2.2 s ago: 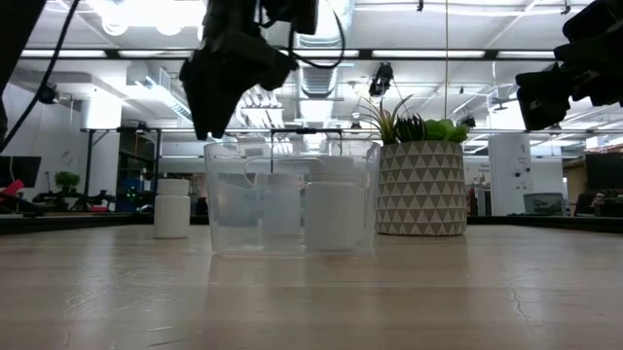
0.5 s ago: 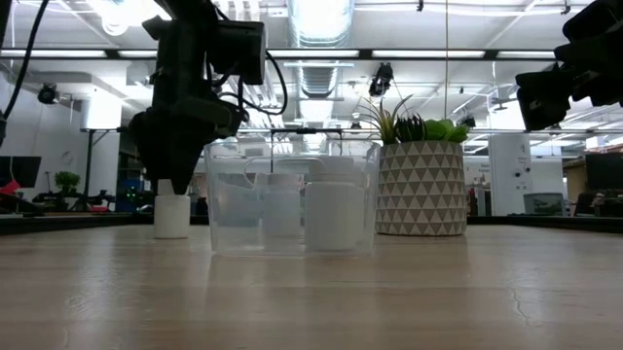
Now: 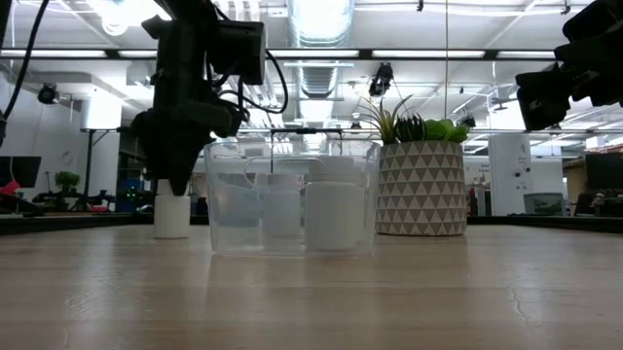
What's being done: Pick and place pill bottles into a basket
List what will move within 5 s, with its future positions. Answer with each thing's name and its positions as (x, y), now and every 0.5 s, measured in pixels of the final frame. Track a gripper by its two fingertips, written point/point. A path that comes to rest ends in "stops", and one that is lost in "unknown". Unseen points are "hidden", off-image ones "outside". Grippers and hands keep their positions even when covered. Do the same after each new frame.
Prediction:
white pill bottle: (172, 209) (174, 191) (189, 127) (208, 83) (233, 110) (257, 137) (267, 167) (271, 196) (267, 204) stops
robot's left gripper: (171, 188)/(181, 189) (171, 180)/(177, 180) (189, 107)/(191, 95) (202, 63)/(198, 45) (243, 78)/(238, 64) (252, 122)/(247, 113) (269, 142)/(265, 135) (267, 174)/(263, 171) (264, 183)/(259, 180) (258, 183)/(254, 177) (266, 144)/(265, 131)

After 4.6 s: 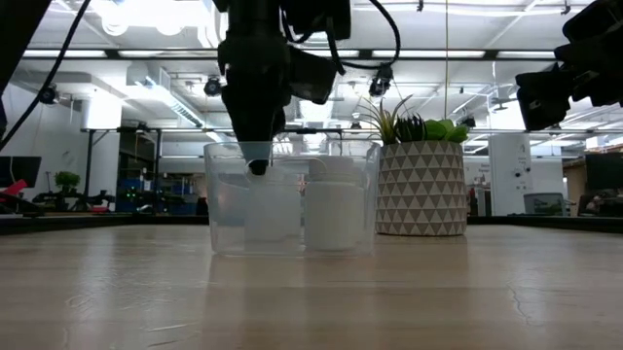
robot's left gripper: (259, 176)/(255, 168) (269, 132)/(270, 117) (276, 112)/(290, 98) (268, 138)/(285, 132) (267, 168)/(283, 165) (268, 171)/(284, 169) (268, 171)/(284, 169) (266, 171)/(282, 169) (277, 163)/(294, 154) outside outside

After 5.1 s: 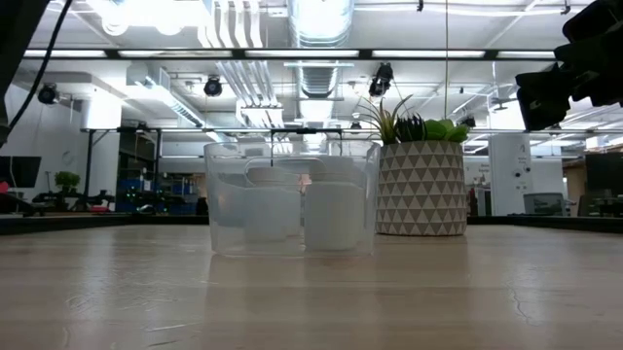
robot's left gripper: outside outside outside outside outside outside outside outside outside (300, 65)/(312, 48) (268, 128)/(280, 119)

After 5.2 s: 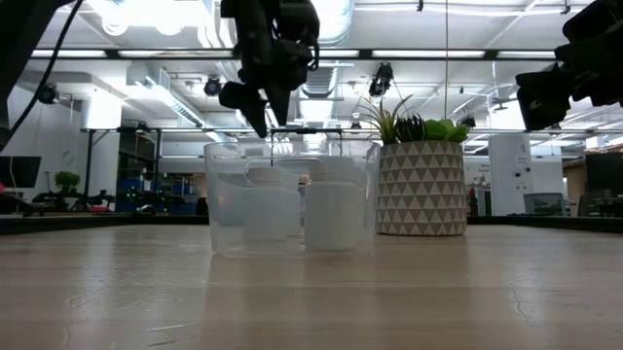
robot's left gripper: (264, 134)/(280, 124) (262, 151)/(279, 142) (258, 178)/(276, 172) (261, 188)/(280, 182) (266, 188)/(285, 182) (269, 187)/(281, 183) (271, 183)/(274, 182) (272, 183)/(275, 182) (268, 185)/(276, 182) (276, 176)/(289, 171) (277, 172)/(291, 166)

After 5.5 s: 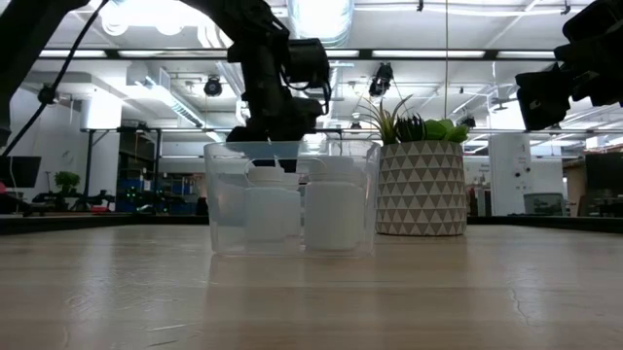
white pill bottle: (266, 204) (266, 204) (266, 204) (266, 204) (266, 204) (266, 204) (266, 204) (266, 204) (256, 204) stops
white pill bottle: hidden hidden hidden (288, 169) (294, 107) (280, 88) (262, 115) (251, 182) (228, 201) (222, 202) (221, 202)
white pill bottle: (332, 203) (332, 203) (332, 203) (332, 203) (332, 203) (332, 203) (332, 203) (332, 203) (323, 203) (318, 203) (317, 203)
clear plastic basket: (292, 198) (292, 198) (292, 198) (292, 198) (292, 198) (292, 198) (292, 198) (292, 198) (275, 198) (270, 198) (270, 198)
robot's left gripper: (275, 181)/(288, 176) (273, 199)/(287, 196) (278, 195)/(289, 192) (284, 159)/(292, 153) (282, 93)/(289, 81) (267, 65)/(273, 47) (247, 87)/(251, 71) (243, 154)/(245, 147) (227, 181)/(227, 173) (238, 143)/(243, 116) outside

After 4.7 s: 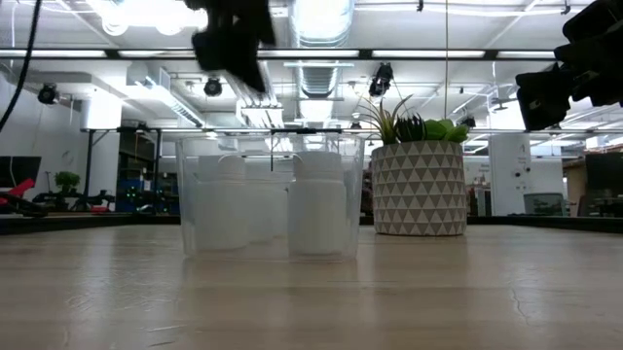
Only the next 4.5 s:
robot's left gripper: (258, 86)/(262, 43) outside outside outside outside outside (124, 14)/outside (114, 69)/(50, 33) stops

